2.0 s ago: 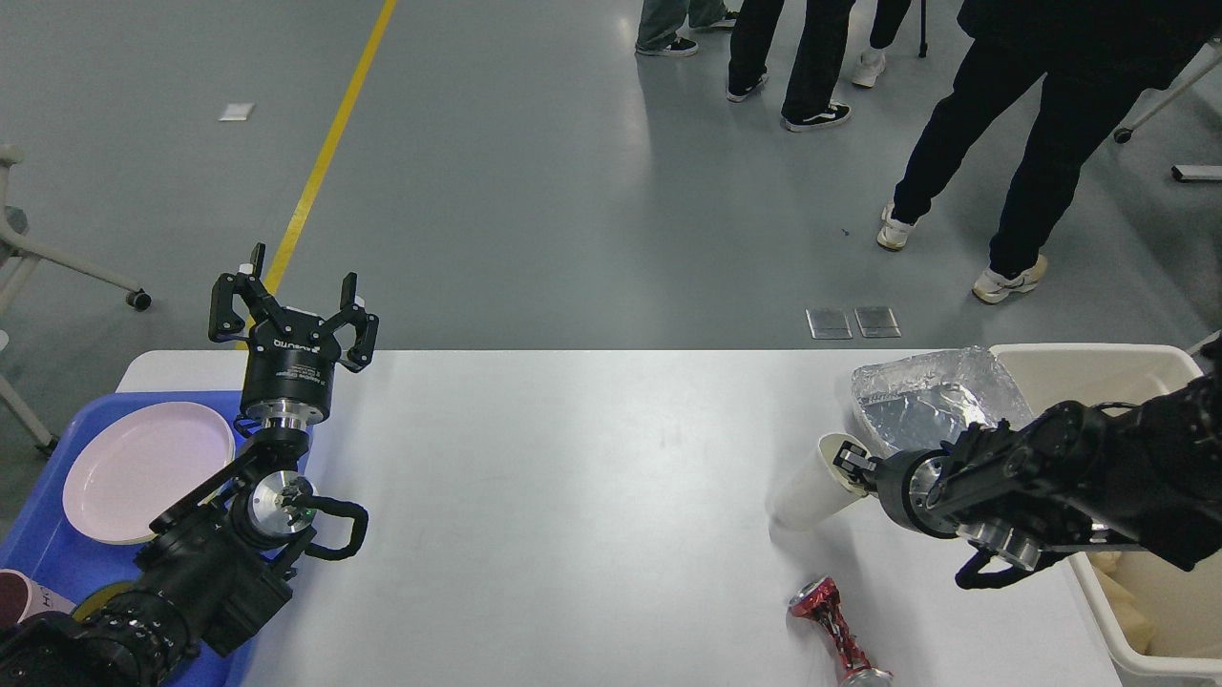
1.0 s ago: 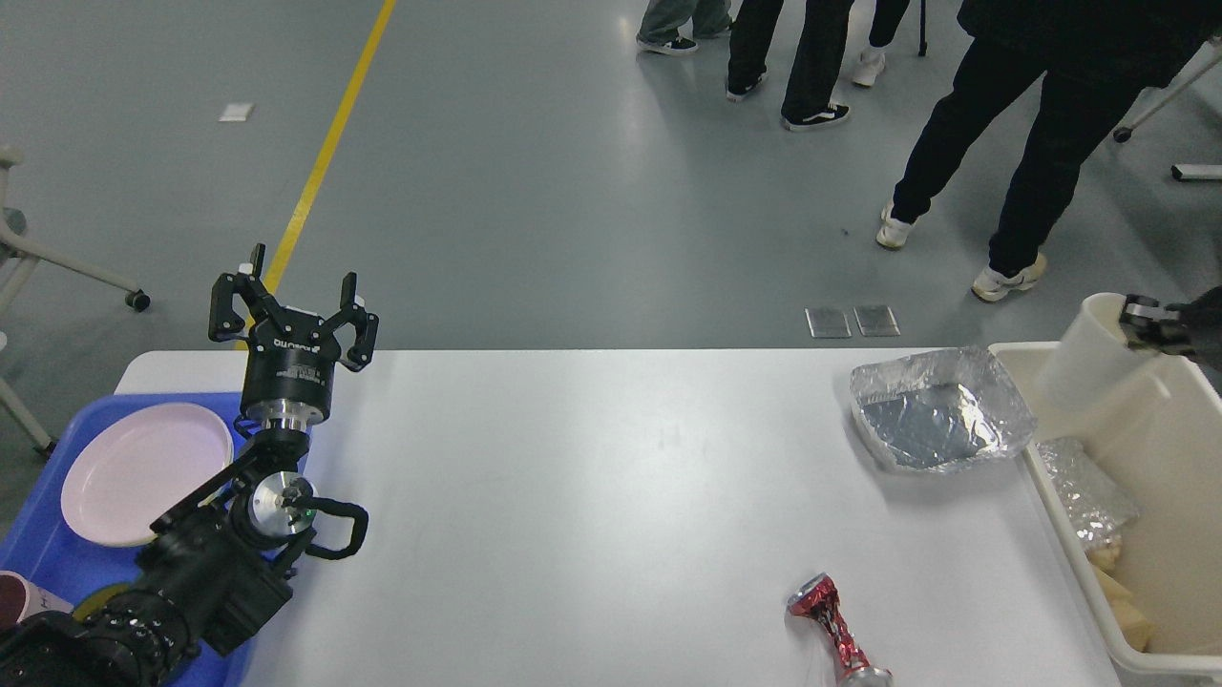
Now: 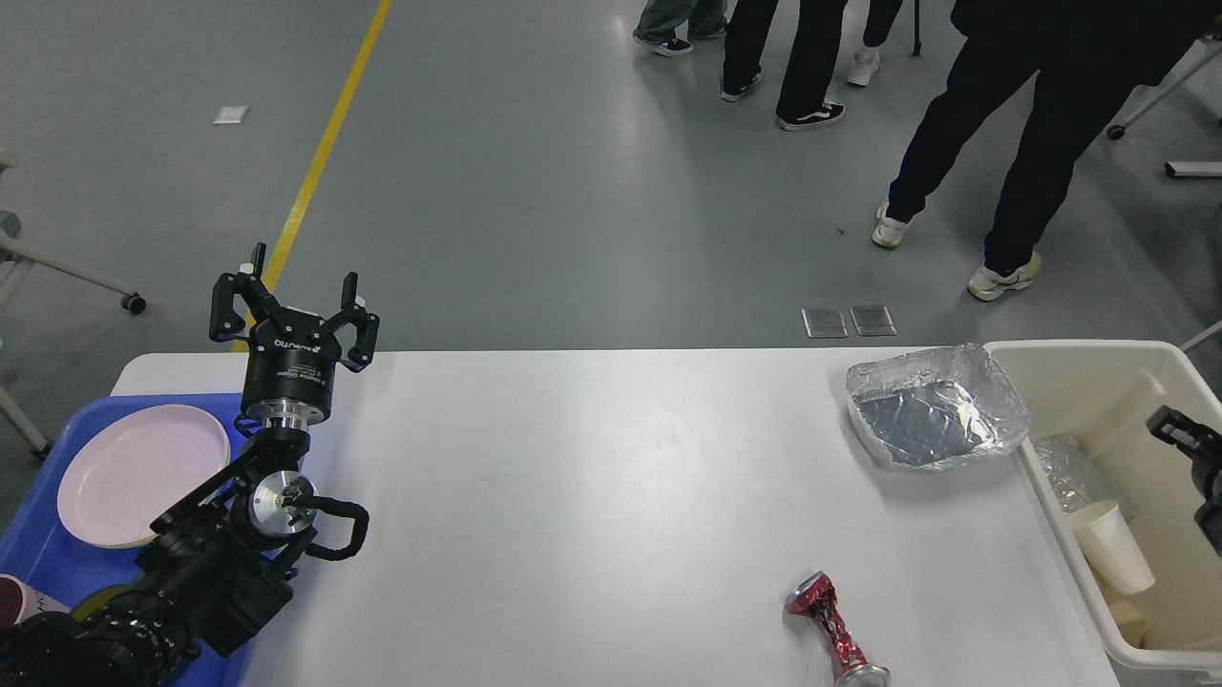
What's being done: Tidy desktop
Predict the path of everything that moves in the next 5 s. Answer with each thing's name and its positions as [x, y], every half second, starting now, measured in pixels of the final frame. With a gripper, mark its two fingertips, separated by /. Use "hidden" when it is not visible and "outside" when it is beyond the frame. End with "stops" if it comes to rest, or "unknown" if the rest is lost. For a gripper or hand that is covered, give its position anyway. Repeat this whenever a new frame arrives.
white paper cup: [1111, 546] [1111, 592] stops
aluminium foil tray: [939, 408] [939, 408] [939, 408] [939, 408] [940, 408] [943, 415] [946, 350] [835, 337] [996, 330] [1160, 434] [1125, 515]
robot's right gripper: [1170, 406]/outside [964, 334]/[1041, 367] [940, 416]/[1020, 440] [993, 429]/[1050, 479] [961, 462]/[987, 489] [964, 473]/[964, 473] [999, 396]/[999, 396] [906, 363]/[906, 363] [1123, 350]/[1123, 350] outside [1198, 477]/outside

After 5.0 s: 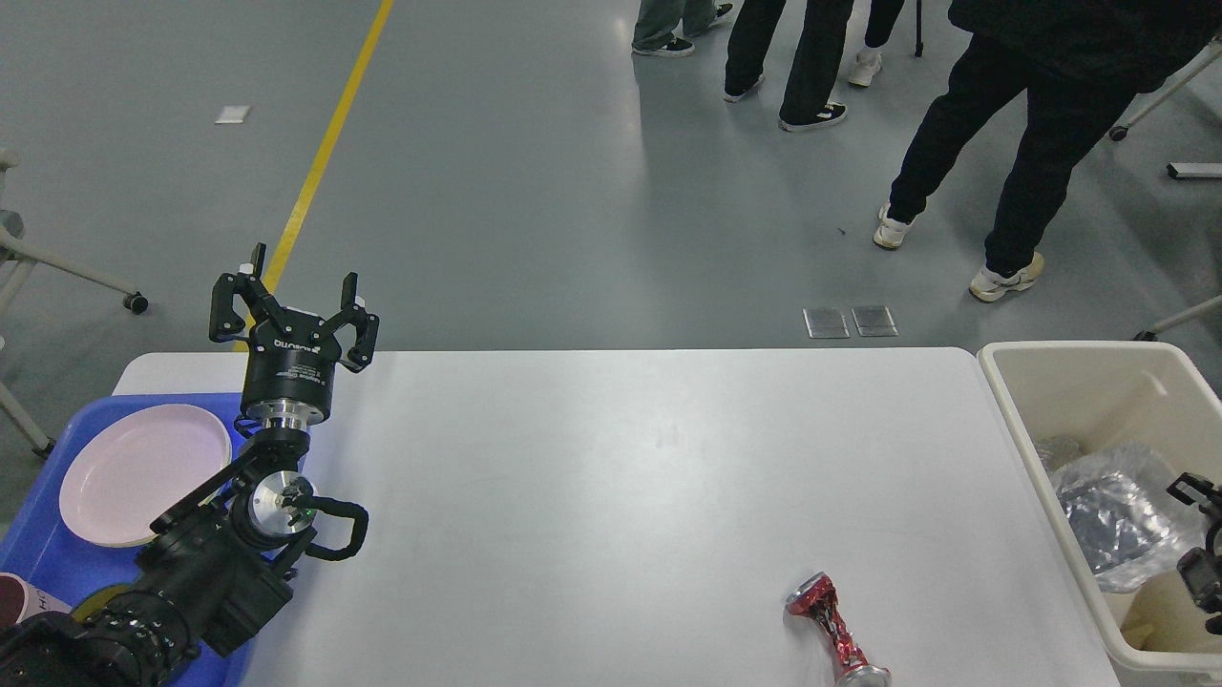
crushed red can: [838, 632] [838, 632] [838, 632] [838, 632] [838, 632] [838, 632] [838, 632] [839, 632] [861, 585] [903, 392] [966, 321]
robot's right gripper: [1200, 479]/outside [1057, 341]/[1141, 381] [837, 389]/[931, 388] [875, 540]/[956, 569] [823, 577]/[897, 601] [799, 588]/[870, 607] [806, 624]/[872, 632] [841, 652]/[847, 652] [851, 643]/[851, 643] [881, 374]/[881, 374] [993, 337]/[993, 337]

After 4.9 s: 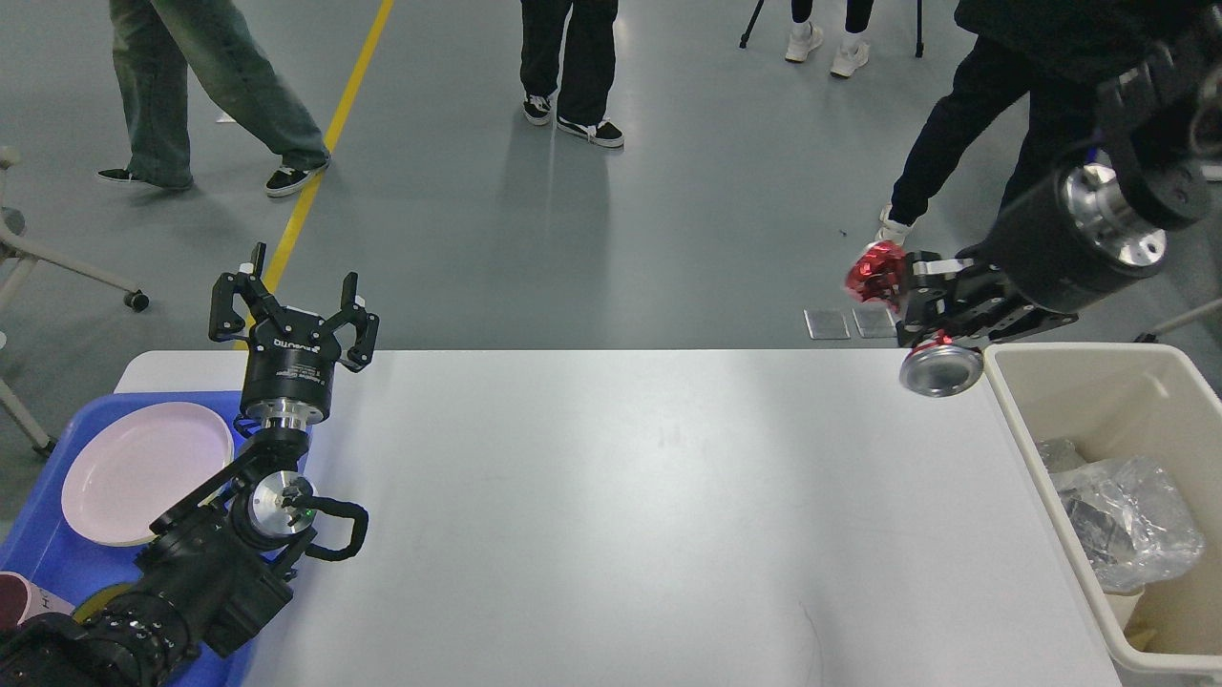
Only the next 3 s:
aluminium foil tray: [1123, 523] [1122, 523] [1116, 526] [1096, 511] stops
crushed red can: [911, 319] [1176, 336] [1173, 477] [1062, 471] stops
robot's right gripper: [923, 340]/[923, 340] [1164, 374]/[1164, 374] [1193, 420]/outside [1146, 344]/[1125, 415] [989, 191]/[930, 257] [921, 247]/[855, 296] unknown

